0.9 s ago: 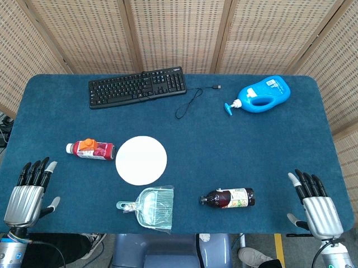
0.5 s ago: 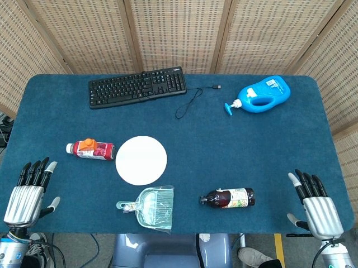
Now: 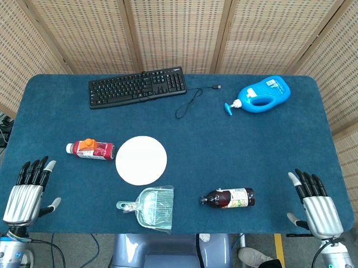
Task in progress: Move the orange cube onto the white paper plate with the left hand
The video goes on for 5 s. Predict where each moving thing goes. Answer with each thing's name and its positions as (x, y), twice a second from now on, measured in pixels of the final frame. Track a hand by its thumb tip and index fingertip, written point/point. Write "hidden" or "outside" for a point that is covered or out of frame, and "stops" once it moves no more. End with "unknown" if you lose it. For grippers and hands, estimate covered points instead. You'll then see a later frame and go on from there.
orange toy block: (88, 145) (88, 145) (88, 145) (88, 145) (88, 145) (88, 145) (90, 145) (98, 142) (130, 146) (150, 151) (156, 157)
left robot hand: (59, 199)/(54, 161) (60, 194)/(55, 156) (66, 172)/(65, 141) (72, 155)/(75, 129) (79, 156)/(83, 132) (84, 158)/(88, 137) (87, 156)/(91, 138) (94, 152)/(99, 135) (127, 153)/(132, 140) (147, 157)/(154, 145) (152, 161)/(162, 151)
right robot hand: (289, 214)/(289, 174) (288, 214)/(289, 173) (287, 214)/(288, 173) (286, 214)/(287, 173) (287, 213)/(288, 173) (288, 213)/(289, 172) (289, 212)/(290, 172) (290, 212)/(292, 171) (293, 210)/(297, 168) (294, 209)/(299, 167) (295, 208)/(300, 166)

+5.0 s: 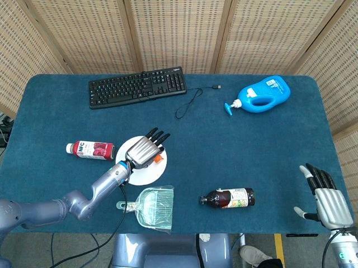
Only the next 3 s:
orange toy block: (156, 157) (163, 155) (168, 155) (172, 155) stops
left robot hand: (152, 161)/(162, 151) (158, 161)/(170, 150) (163, 160)/(176, 150) (166, 160)/(179, 149) (167, 159)/(182, 145) (164, 153)/(179, 137) (147, 151)/(161, 125)
right robot hand: (295, 208)/(300, 166) (298, 205)/(304, 165) (300, 204)/(308, 163) (302, 203)/(309, 162) (301, 203)/(309, 162) (301, 203)/(308, 163) (298, 203)/(305, 163)

